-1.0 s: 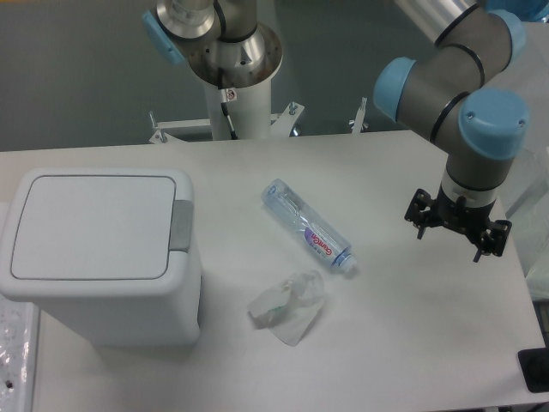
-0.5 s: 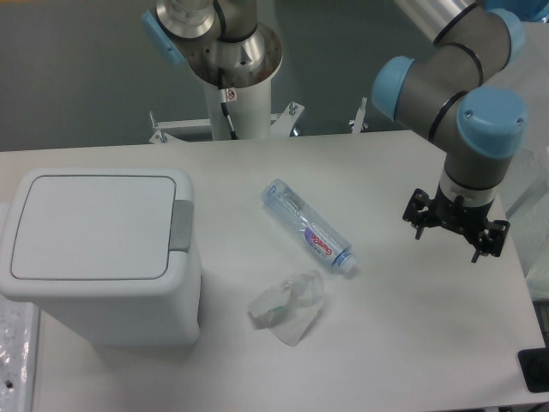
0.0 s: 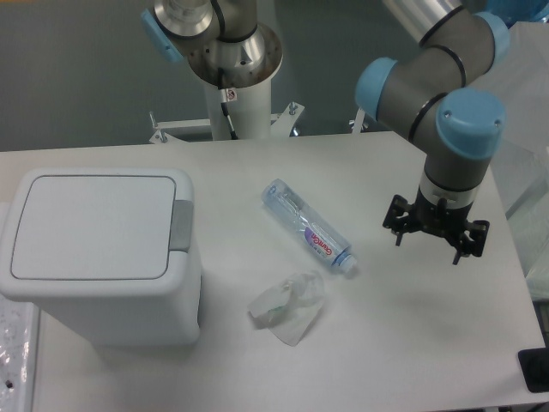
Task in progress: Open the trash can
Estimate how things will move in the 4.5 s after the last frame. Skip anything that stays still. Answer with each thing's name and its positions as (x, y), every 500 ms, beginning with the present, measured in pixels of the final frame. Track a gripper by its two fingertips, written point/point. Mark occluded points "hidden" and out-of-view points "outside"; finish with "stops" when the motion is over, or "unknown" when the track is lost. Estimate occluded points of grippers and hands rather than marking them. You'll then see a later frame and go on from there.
white trash can lid: (93, 227) (93, 227) (93, 227) (93, 227) (93, 227) (93, 227) (62, 215) (31, 203) (17, 198) (17, 199)
gripper: (456, 264)/(404, 247) (437, 270)/(379, 264) (398, 265)/(335, 260) (314, 259)/(248, 245) (266, 256)/(202, 238) (251, 265)/(190, 246) (251, 267)/(190, 248) (252, 268)/(190, 249) (270, 273)/(205, 254) (397, 276)/(336, 267)

